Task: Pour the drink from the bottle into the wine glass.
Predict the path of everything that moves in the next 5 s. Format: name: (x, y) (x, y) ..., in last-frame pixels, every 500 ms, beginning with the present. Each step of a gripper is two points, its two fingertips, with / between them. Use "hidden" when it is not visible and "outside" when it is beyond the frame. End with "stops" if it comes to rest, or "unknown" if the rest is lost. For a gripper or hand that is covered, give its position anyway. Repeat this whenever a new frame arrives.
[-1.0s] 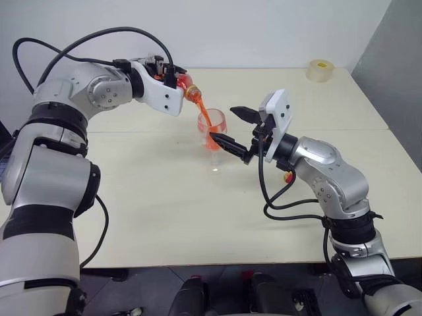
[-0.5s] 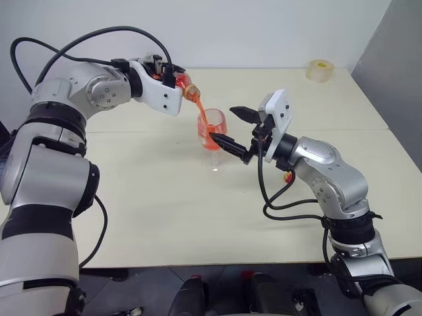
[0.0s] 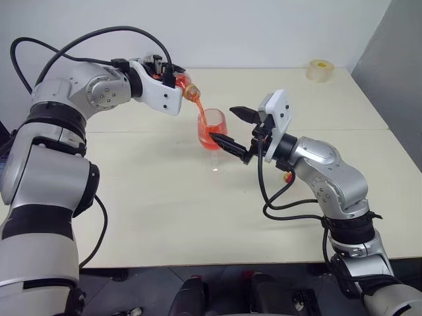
clear plastic bottle of red drink: (167, 75) (167, 75) (167, 75) (167, 75) (167, 75) (167, 75) (167, 75) (167, 75) (166, 70) (157, 54) (149, 71)
left gripper: (185, 70)/(176, 89) (185, 70)/(176, 89) (185, 70)/(176, 89) (185, 70)/(176, 89) (185, 70)/(176, 89) (185, 70)/(176, 89) (185, 70)/(176, 89) (185, 70)/(176, 89) (178, 65)/(175, 80) (145, 47)/(171, 48) (138, 65)/(162, 65)

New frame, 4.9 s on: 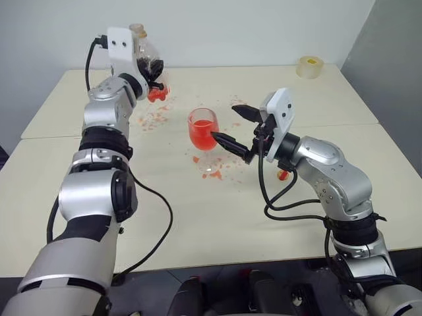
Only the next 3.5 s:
clear plastic bottle of red drink: (149, 66) (151, 91) (149, 117) (151, 148) (134, 146) (139, 148) stops
left gripper: (137, 60)/(162, 61) (140, 85)/(164, 85) (139, 110)/(163, 108) (139, 139)/(162, 139) (123, 136)/(144, 135) (128, 138)/(149, 137) (124, 144)/(158, 142) (121, 149)/(160, 147)
right gripper: (210, 132)/(231, 107) (214, 127)/(237, 102) (240, 149)/(265, 128) (255, 165)/(282, 147) (245, 196)/(265, 166) (240, 186)/(258, 158) stops

